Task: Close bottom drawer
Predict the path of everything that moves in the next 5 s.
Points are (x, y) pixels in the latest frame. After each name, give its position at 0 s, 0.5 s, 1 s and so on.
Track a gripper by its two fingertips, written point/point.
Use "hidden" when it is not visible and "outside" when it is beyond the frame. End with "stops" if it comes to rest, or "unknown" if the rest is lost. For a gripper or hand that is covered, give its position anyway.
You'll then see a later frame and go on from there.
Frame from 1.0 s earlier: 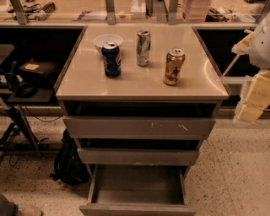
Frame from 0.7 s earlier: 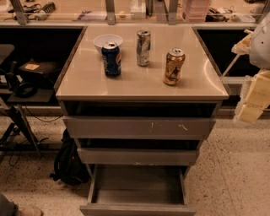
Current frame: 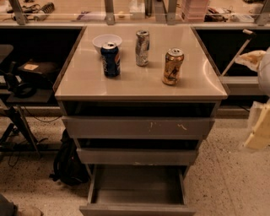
robot gripper: (235, 60)/(244, 147) (226, 95)/(230, 186) (203, 142)/(198, 214) (193, 181)/(188, 214) (193, 191)/(188, 214) (193, 194)/(189, 214) (194, 202)/(190, 214) (197, 200)/(192, 214) (198, 200)/(193, 214) outside outside

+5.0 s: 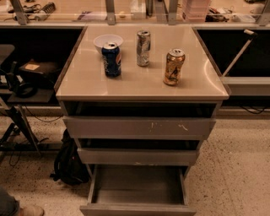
gray bottom drawer: (138, 190) (138, 190) (138, 190) (138, 187) (139, 177) (138, 168) (138, 162) (138, 162) (138, 162) (138, 161) (138, 159)
robot gripper: outside outside outside outside (159, 202)/(156, 214) (150, 188)/(148, 214) (142, 177)/(141, 214) (145, 182)/(143, 214) (148, 187)/(146, 214) (149, 184)/(145, 214) (149, 180)/(144, 212)

